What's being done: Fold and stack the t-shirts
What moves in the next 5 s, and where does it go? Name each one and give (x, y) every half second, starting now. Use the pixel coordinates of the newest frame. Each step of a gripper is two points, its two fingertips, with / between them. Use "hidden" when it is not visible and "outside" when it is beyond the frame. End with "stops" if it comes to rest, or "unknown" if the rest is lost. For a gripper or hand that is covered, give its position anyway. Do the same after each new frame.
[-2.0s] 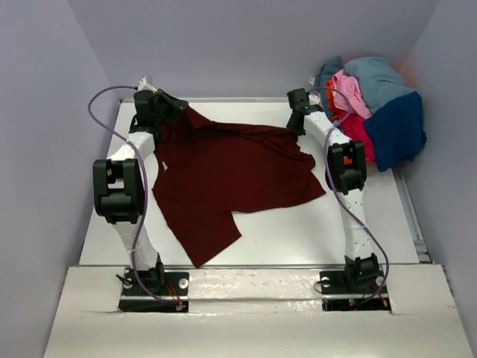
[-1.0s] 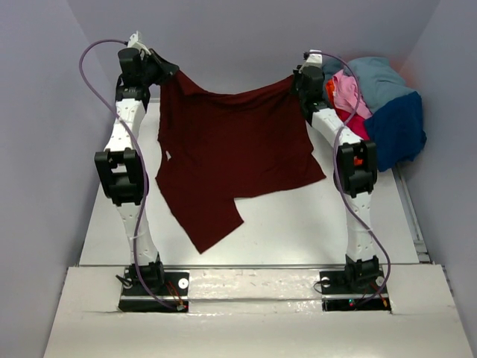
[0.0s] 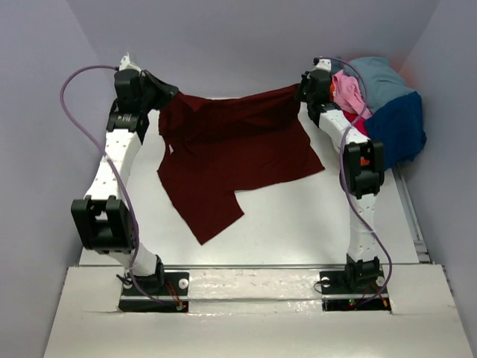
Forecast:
robot's left gripper: (176, 88)/(176, 88) (180, 116)/(180, 116) (172, 69)/(172, 69) (174, 77)/(174, 77) (178, 90)/(178, 90) (195, 109)/(195, 109) (200, 138)/(200, 138) (186, 143)/(198, 125) (156, 121)/(170, 103) (184, 119)/(199, 107) (191, 149)/(203, 134)
robot's right gripper: (300, 87)/(300, 87) (302, 98)/(302, 98) (299, 83)/(299, 83) (295, 93)/(295, 93) (294, 85)/(294, 85) (294, 104)/(294, 104) (295, 107)/(295, 107) (283, 110)/(302, 114) (285, 79)/(303, 82) (275, 104)/(284, 109) (270, 106)/(277, 112)

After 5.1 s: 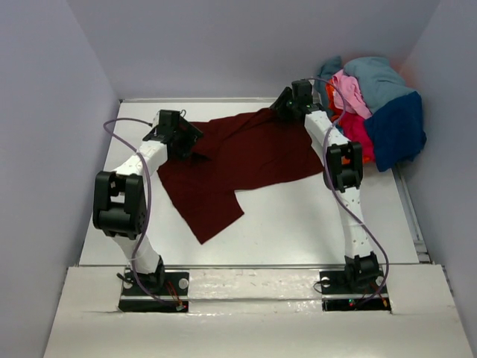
maroon t-shirt: (228, 162) (228, 162) (228, 162) (228, 165) (227, 168) (227, 169) (227, 169) (227, 169) (226, 164) (204, 100) (195, 73)
robot's left gripper: (191, 152)/(202, 136) (196, 163)/(204, 145) (199, 150)/(202, 144) (184, 137)/(184, 137) (169, 152)/(169, 152) (172, 159)/(172, 159) (172, 160)/(172, 160) (172, 161)/(172, 161) (171, 142)/(171, 142) outside outside
robot's right gripper: (271, 108)/(279, 114) (277, 110)/(286, 116) (290, 108)/(300, 114) (288, 103)/(298, 111) (287, 107)/(298, 116) (275, 108)/(286, 113) (276, 122)/(287, 126) (276, 125)/(284, 127) (283, 118)/(283, 118) (322, 16)/(322, 16) (348, 13)/(348, 13)

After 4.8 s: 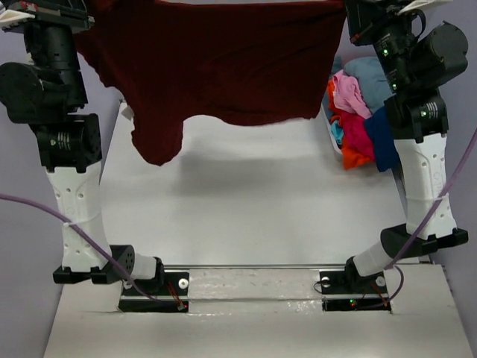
maroon t-shirt: (207, 61) (171, 95) (198, 137) (224, 179) (225, 142) (219, 85) (212, 89) (198, 88) (182, 114) (219, 160) (221, 163)
robot's left gripper: outside outside (95, 54)/(95, 54) (159, 111)/(159, 111) (157, 59)/(157, 59) outside outside outside outside (102, 69)/(102, 69) (150, 85)/(150, 85)
robot's right gripper: outside (384, 22)/(384, 22) (338, 64)/(338, 64) (292, 131)/(292, 131) (294, 84)/(294, 84) outside (359, 7)/(359, 7) (404, 13)/(405, 13) (401, 36)/(401, 36) (348, 90)/(349, 90) (313, 112)/(313, 112)

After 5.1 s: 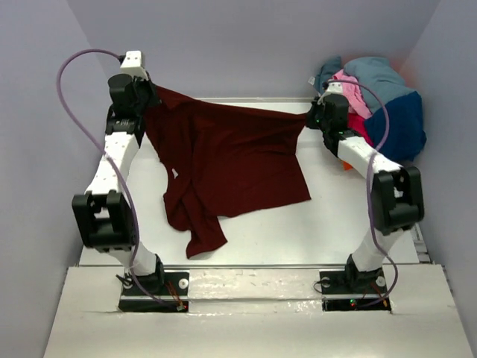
maroon t-shirt: (221, 163) (222, 151) (221, 156) (221, 159) (223, 162) stops
robot's left gripper: (154, 85)/(154, 85) (161, 73)/(161, 73) (175, 89)/(175, 89) (175, 109)/(175, 109) (188, 132)/(188, 132) (183, 142)/(189, 140) (148, 111)/(169, 98) (149, 163)/(164, 147) (150, 198)/(163, 181) (156, 191)/(166, 180) (159, 189)/(167, 181)
robot's right gripper: (309, 113)/(310, 113) (298, 91)/(298, 91) (295, 98)/(295, 98) (295, 112)/(295, 112) (295, 116)/(295, 116) (295, 121)/(295, 121) (282, 106)/(302, 109) (286, 139)/(303, 142) (291, 161)/(305, 164) (303, 176)/(316, 179) (312, 185)/(314, 186)

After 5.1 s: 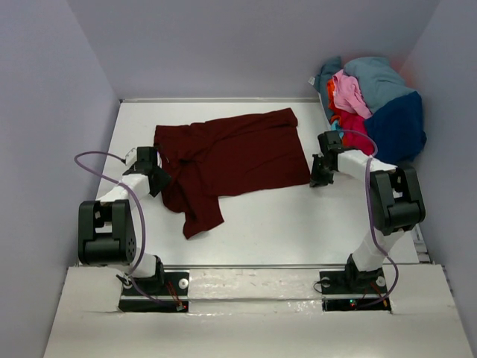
maroon t-shirt: (223, 163) (223, 163) (223, 163) (223, 163) (223, 163) (226, 170) (227, 175) stops
robot's left gripper: (159, 189)/(166, 181) (161, 187)/(161, 187) (160, 185)/(160, 185) (160, 183)/(160, 183) (159, 184)/(159, 184) (153, 189)/(153, 189) (142, 207)/(158, 192) (171, 207)/(190, 189) (177, 250)/(196, 232) (182, 256)/(201, 241) (188, 257)/(205, 239)
robot's right gripper: (312, 185)/(314, 185) (315, 179)/(315, 179) (304, 169)/(319, 176) (306, 178)/(316, 183) (313, 181)/(313, 181) (321, 183)/(321, 183) (319, 185)/(324, 187) (306, 177)/(324, 184) stops

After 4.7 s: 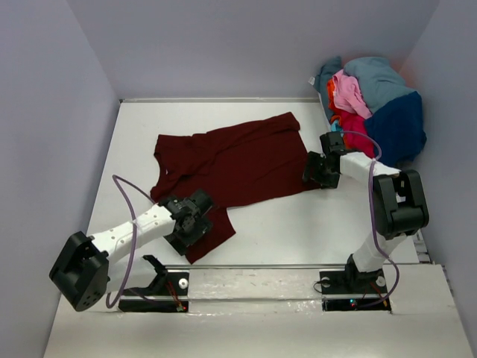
maroon t-shirt: (227, 176) (227, 176) (227, 176) (227, 176) (227, 174) (228, 171) (229, 169) (228, 162) (228, 157) (229, 155) (230, 153)
robot's left gripper: (187, 251)/(205, 234) (185, 258)/(202, 238) (187, 264)/(203, 246) (198, 257)/(204, 250) (203, 249)/(203, 249) (201, 241)/(201, 241) (201, 218)/(201, 218) (182, 191)/(182, 191) (176, 156)/(176, 156) (181, 143)/(181, 143) (174, 150)/(174, 150)
robot's right gripper: (304, 182)/(321, 187) (303, 180)/(321, 185) (303, 180)/(321, 185) (303, 180)/(320, 185) (305, 180)/(319, 184) (316, 183)/(317, 184) (317, 172)/(317, 172) (314, 152)/(314, 152) (309, 146)/(309, 146) (305, 142)/(305, 142) (302, 137)/(302, 137)

